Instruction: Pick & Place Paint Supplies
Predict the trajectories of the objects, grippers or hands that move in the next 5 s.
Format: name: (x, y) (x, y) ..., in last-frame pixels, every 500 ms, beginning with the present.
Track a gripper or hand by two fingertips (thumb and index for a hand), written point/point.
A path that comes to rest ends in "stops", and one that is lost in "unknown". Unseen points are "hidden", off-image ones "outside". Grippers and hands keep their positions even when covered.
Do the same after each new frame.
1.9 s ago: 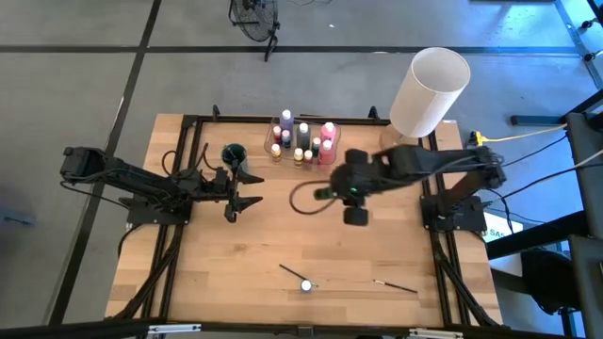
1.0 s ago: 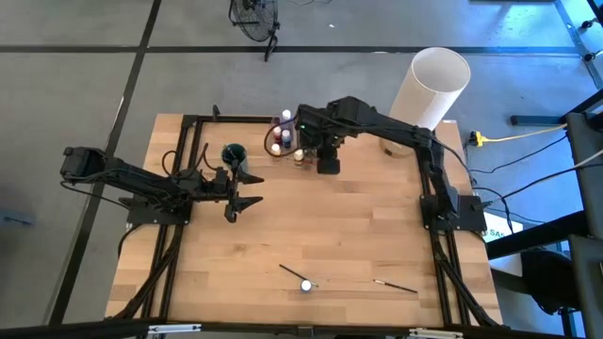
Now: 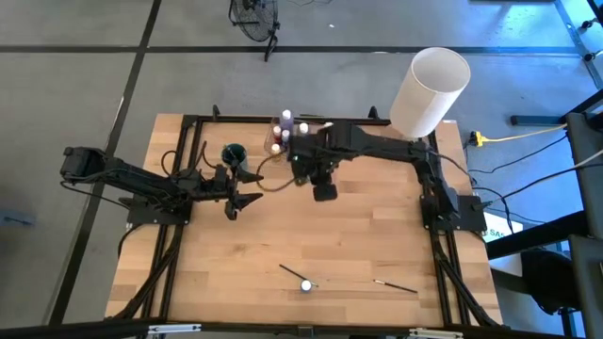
gray paint bottle: hidden hidden hidden hidden hidden hidden (293, 202) (286, 208) (277, 214) (270, 220) (272, 221)
robot's left gripper: (264, 178)/(263, 194) (272, 174)/(275, 193) (282, 179)/(283, 198) (293, 187)/(293, 206) (294, 187)/(294, 202) (294, 186)/(294, 193) (300, 195)/(299, 203) (291, 211)/(289, 221) (285, 213)/(284, 223) (282, 213)/(281, 223) (282, 214)/(281, 227)
robot's right gripper: (314, 179)/(312, 172) (312, 196)/(310, 188) (306, 197)/(304, 190) (300, 198)/(299, 191) (297, 198)/(295, 190) (301, 197)/(300, 184) (314, 210)/(314, 198) (294, 223)/(295, 208) (281, 234)/(280, 209) (273, 232)/(272, 212) (273, 226)/(273, 217)

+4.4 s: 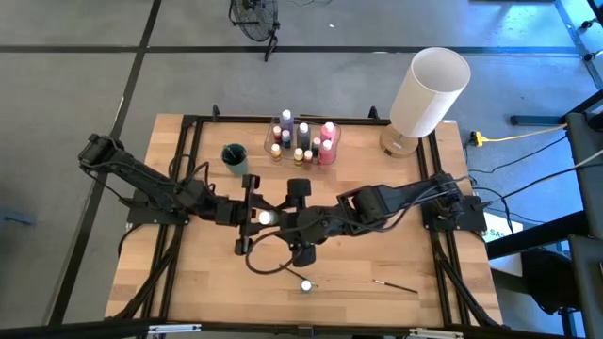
gray paint bottle: (269, 219) (272, 221) (274, 222) (275, 220) (277, 213) (279, 205) (283, 183) (279, 145) (282, 139) (286, 144) (289, 148)
robot's left gripper: (282, 213)/(281, 223) (282, 215)/(281, 225) (275, 206)/(275, 227) (275, 207)/(273, 227) (274, 211)/(273, 225) (276, 210)/(276, 220) (282, 176)/(285, 185) (278, 131)/(282, 137) (281, 130)/(285, 135) (282, 134)/(287, 137) (287, 137)/(291, 141)
robot's right gripper: (273, 233)/(272, 211) (273, 226)/(272, 217) (279, 222)/(278, 213) (278, 221)/(278, 212) (278, 220)/(278, 211) (280, 223)/(280, 207) (317, 217)/(323, 193) (326, 227)/(333, 201) (321, 202)/(328, 177) (321, 189)/(327, 165) (321, 191)/(326, 166)

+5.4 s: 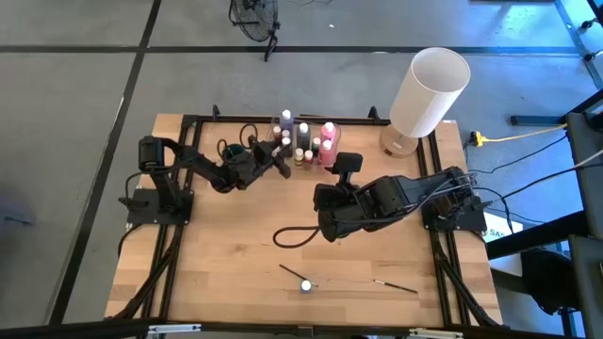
gray paint bottle: (287, 148) (287, 152) (289, 154) stops
human hand: outside outside outside outside outside outside (119, 51)/(116, 58) (201, 63)/(197, 70) (295, 64)/(291, 72) (410, 36)/(405, 43) (510, 33)/(504, 40)
robot's left gripper: (286, 139)/(291, 143) (286, 143)/(291, 147) (289, 145)/(294, 150) (291, 147)/(296, 151) (291, 149)/(297, 154) (292, 151)/(298, 156) (293, 150)/(298, 156) (291, 149)/(297, 155) (292, 147)/(297, 153) (279, 174)/(280, 184) (272, 205)/(270, 216)
robot's right gripper: (321, 192)/(326, 167) (321, 192)/(326, 168) (321, 192)/(326, 168) (321, 192)/(326, 168) (321, 194)/(326, 169) (321, 194)/(326, 169) (321, 194)/(326, 169) (321, 194)/(326, 170) (321, 195)/(326, 170) (322, 211)/(326, 185) (332, 273)/(334, 245)

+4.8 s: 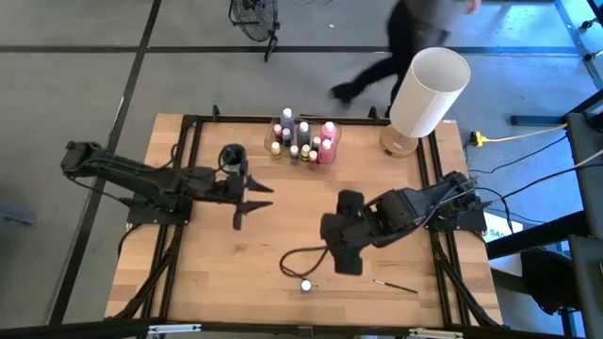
human hand: (479, 7)/(473, 13) (558, 72)/(550, 80) (562, 105)/(555, 112) outside outside outside outside outside outside outside outside
robot's left gripper: (274, 193)/(273, 204) (268, 219)/(265, 230) (265, 227)/(261, 237) (266, 227)/(262, 238) (271, 229)/(268, 239) (271, 230)/(268, 240) (271, 229)/(268, 240) (271, 228)/(269, 238) (277, 234)/(274, 243) (278, 249)/(275, 259) (275, 251)/(272, 262)
robot's right gripper: (332, 252)/(333, 225) (343, 291)/(344, 264) (357, 293)/(365, 270) (371, 296)/(373, 271) (388, 273)/(390, 249) (377, 286)/(384, 265) (362, 302)/(369, 281) (359, 316)/(362, 293) (367, 303)/(373, 281) (380, 294)/(385, 272) (377, 290)/(378, 267)

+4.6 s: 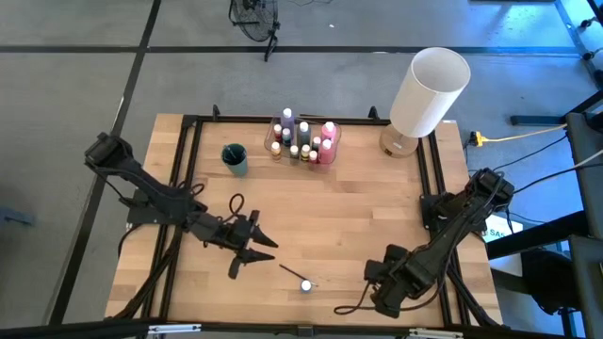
robot's right gripper: (381, 294)/(385, 272) (377, 291)/(380, 269) (373, 299)/(377, 277) (374, 295)/(378, 274) (375, 292)/(379, 271) (373, 290)/(376, 270) (372, 290)/(375, 270) (370, 289)/(372, 271) (373, 289)/(375, 276) stops

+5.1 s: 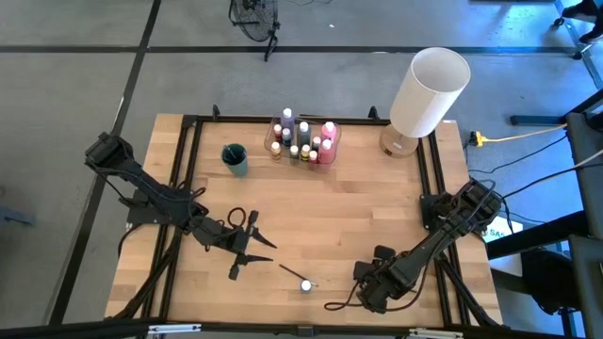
thin black paintbrush: (396, 286) (396, 286) (396, 286) (395, 289) (395, 291) hidden hidden (271, 242) (264, 228) stops
robot's left gripper: (277, 249)/(274, 260) (277, 249)/(273, 260) (277, 249)/(274, 260) (277, 249)/(274, 260) (277, 249)/(274, 260) (277, 249)/(273, 260) (278, 242)/(274, 254) (276, 223)/(276, 236) (277, 223)/(277, 236) (278, 226)/(278, 230) (277, 219)/(277, 220)
robot's right gripper: (377, 290)/(379, 279) (379, 291)/(380, 280) (379, 289)/(380, 283) (377, 286)/(378, 282) (376, 283)/(376, 283) (349, 273)/(349, 273) (299, 253)/(299, 253) (268, 239)/(268, 239) (264, 224)/(264, 224) (262, 224)/(262, 224) (278, 242)/(279, 238)

